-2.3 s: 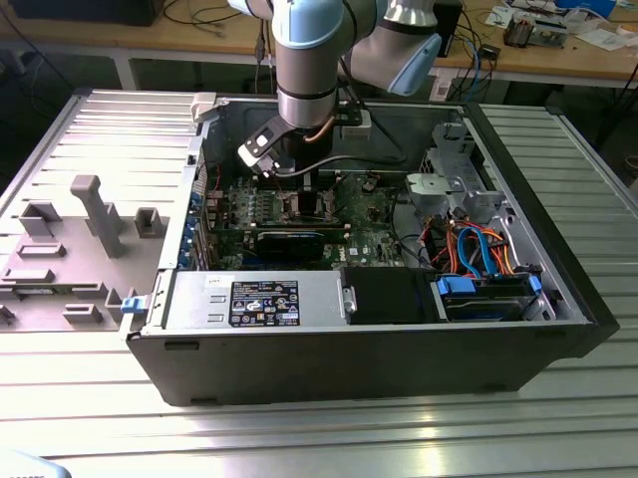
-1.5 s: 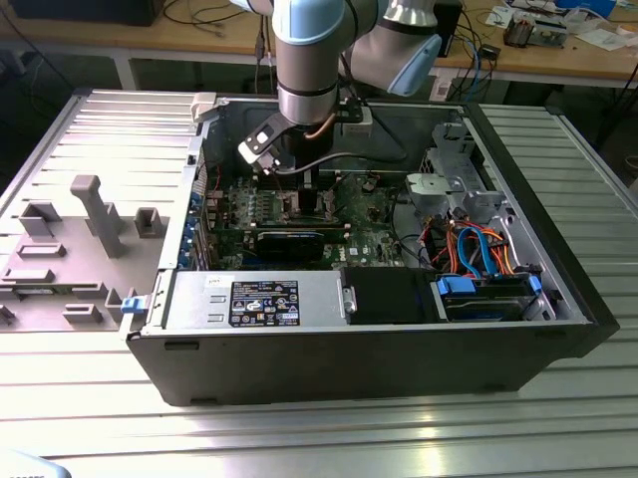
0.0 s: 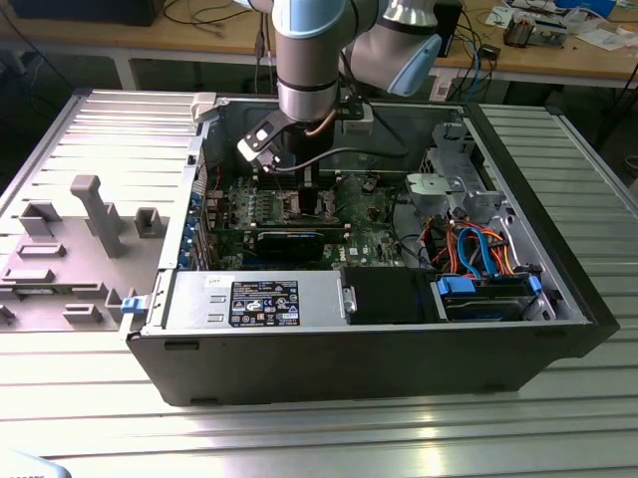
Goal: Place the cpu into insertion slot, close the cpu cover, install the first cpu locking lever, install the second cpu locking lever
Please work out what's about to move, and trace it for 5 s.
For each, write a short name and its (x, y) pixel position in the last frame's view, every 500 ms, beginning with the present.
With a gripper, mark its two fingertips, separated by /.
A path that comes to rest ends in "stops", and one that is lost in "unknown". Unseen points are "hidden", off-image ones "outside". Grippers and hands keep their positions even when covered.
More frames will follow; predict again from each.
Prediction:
gripper: (309, 222)/(309, 202) (309, 218)/(309, 198) (309, 210)/(308, 199) (309, 206)/(308, 204) (309, 202)/(309, 202) (309, 190)/(309, 190) (310, 180)/(310, 180) (311, 166)/(311, 166) stops

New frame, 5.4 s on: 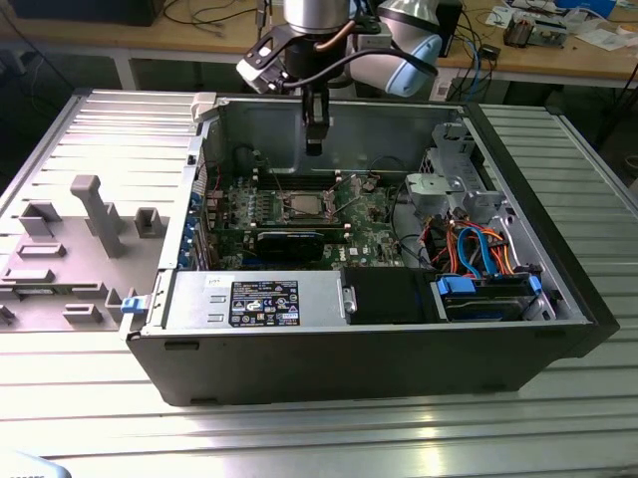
gripper: (315, 164)/(315, 164) (317, 164)/(317, 164) (318, 164)/(318, 164) (321, 164)/(321, 164) (322, 164)/(322, 164) (324, 164)/(324, 164) (325, 164)/(325, 164) (327, 164)/(327, 164) (339, 165)/(339, 164) stops

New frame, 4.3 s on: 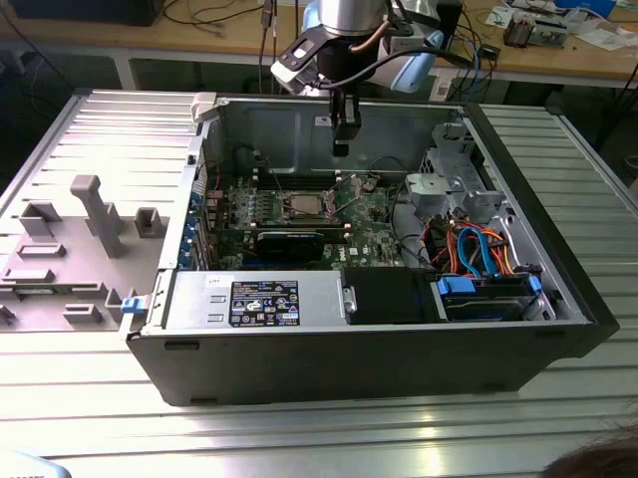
gripper: (341, 165)/(340, 164) (343, 165)/(343, 164) (346, 165)/(346, 165) (348, 165)/(348, 165) (350, 165)/(350, 165) (353, 165)/(353, 165) (356, 165)/(356, 165) (359, 164)/(359, 164) (364, 165)/(364, 164) (369, 169)/(369, 168) (373, 174)/(373, 174)

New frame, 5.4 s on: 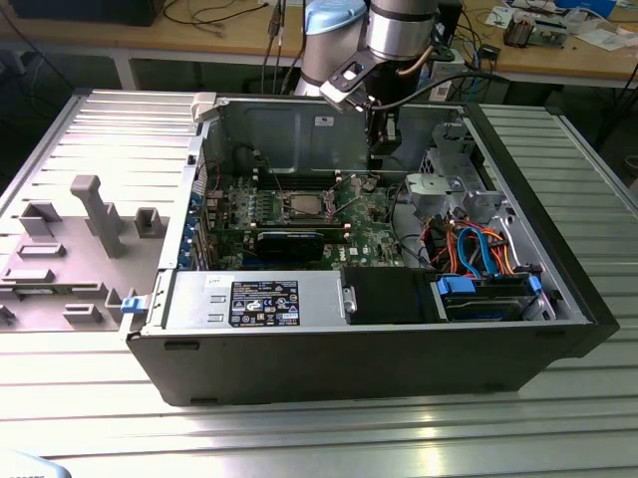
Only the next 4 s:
gripper: (373, 178)/(373, 177) (373, 179)/(373, 179) (373, 185)/(373, 185) (372, 191)/(372, 191) (371, 196)/(371, 196) (371, 196)/(371, 196) (368, 196)/(368, 195) stops

